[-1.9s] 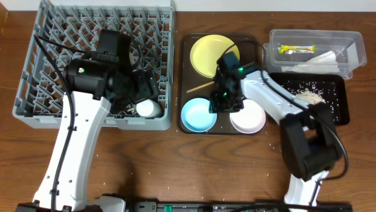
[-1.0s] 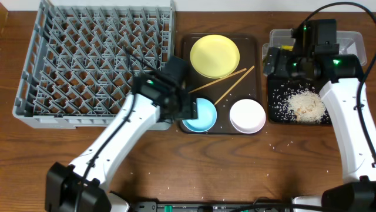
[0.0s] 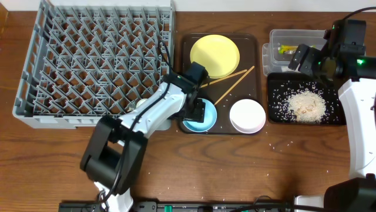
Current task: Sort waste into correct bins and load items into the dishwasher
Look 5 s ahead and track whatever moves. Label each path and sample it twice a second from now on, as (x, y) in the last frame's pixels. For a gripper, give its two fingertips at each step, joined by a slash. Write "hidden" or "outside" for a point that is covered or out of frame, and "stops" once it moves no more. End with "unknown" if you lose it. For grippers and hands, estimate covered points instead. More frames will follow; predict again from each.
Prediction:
light blue bowl: (199, 115) (201, 115) (205, 116) (192, 104) (166, 84) (141, 64) (137, 59) (141, 62) (147, 70) (154, 80) (156, 82)
robot's left gripper: (181, 112)/(201, 115) (186, 114)/(199, 116) (190, 116)/(198, 117) (193, 119)/(194, 119) (157, 70)/(158, 70) (116, 49)/(117, 49) (123, 54)/(123, 54) (129, 58)/(129, 58) (144, 70)/(149, 72) (155, 67)/(171, 75) (204, 90)/(225, 91)

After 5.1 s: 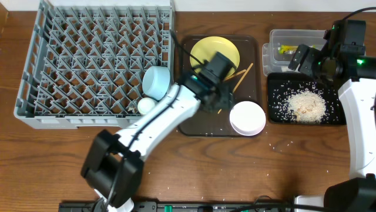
pale pink bowl: (247, 118) (247, 118) (245, 117) (239, 114) (185, 49) (140, 4) (135, 16) (138, 24) (142, 31) (149, 37) (153, 45)
robot's left gripper: (213, 98)/(234, 99) (225, 114)/(245, 116) (236, 123)/(242, 123) (227, 115)/(228, 115) (157, 45)/(158, 45) outside (122, 11)/(122, 11) (130, 20)/(131, 20) (129, 25)/(130, 26) (137, 30)/(142, 32) (152, 31)/(161, 35)

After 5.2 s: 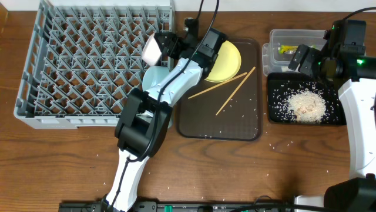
yellow plate: (216, 60) (216, 60) (216, 60) (216, 60) (216, 60) (216, 60) (223, 64) (234, 70) (234, 69) (235, 56) (223, 37)
wooden chopstick: (218, 85) (218, 85) (218, 85) (218, 85) (218, 85) (218, 85) (222, 95) (227, 110) stops
wooden chopstick: (236, 91) (236, 91) (236, 91) (236, 91) (236, 91) (236, 91) (237, 96) (240, 106) (240, 110) stops
robot's left gripper: (158, 32)/(168, 37) (174, 31)/(192, 38) (194, 58)/(210, 54) (200, 70)/(213, 63) (200, 73)/(212, 67) (201, 75)/(210, 70) (205, 77)/(210, 75) (213, 76)/(214, 76) (215, 72)/(216, 71) (212, 60)/(213, 60) (201, 38)/(202, 38)

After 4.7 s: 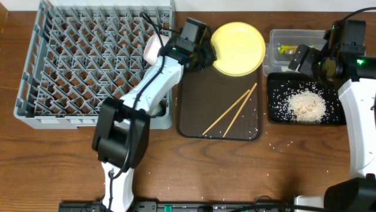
yellow plate: (238, 49) (204, 33) (148, 29) (115, 30) (112, 39) (121, 44) (122, 45) stops
robot's left gripper: (213, 51)/(214, 51) (173, 34)/(174, 33) (108, 33)/(109, 33) (80, 26)/(81, 26) (79, 30)/(81, 30) (95, 32)/(96, 32) (100, 37)/(119, 39) (146, 39)/(168, 45) (208, 89)/(223, 99) (214, 103)/(228, 112) (222, 109)/(235, 118)

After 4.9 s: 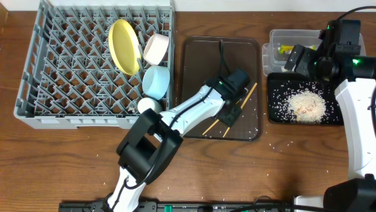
wooden chopstick: (226, 112) (226, 112) (227, 111) (181, 78) (143, 55) (137, 69) (137, 74) stops
robot's left gripper: (222, 107)/(234, 117) (225, 109)/(235, 117) (229, 109)/(230, 110) (215, 81)/(216, 81) (136, 57)/(138, 57) (126, 62)/(138, 65) (139, 59)/(152, 61) (212, 93)/(223, 99) (232, 113)/(241, 120) (236, 112)/(245, 118) (240, 115)/(241, 115)

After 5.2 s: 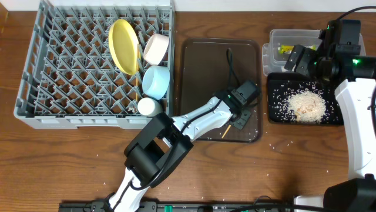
wooden chopstick: (239, 111) (232, 103) (195, 81) (141, 71) (136, 79) (136, 82) stops
robot's left gripper: (239, 114)/(240, 114) (233, 112)/(234, 113) (199, 76)/(200, 76) (130, 70)/(131, 70) (122, 71)/(134, 74) (115, 77)/(128, 77) (108, 120)/(135, 115) (99, 128)/(132, 119) (78, 95)/(114, 89) (78, 108)/(111, 104) (86, 117)/(118, 114)

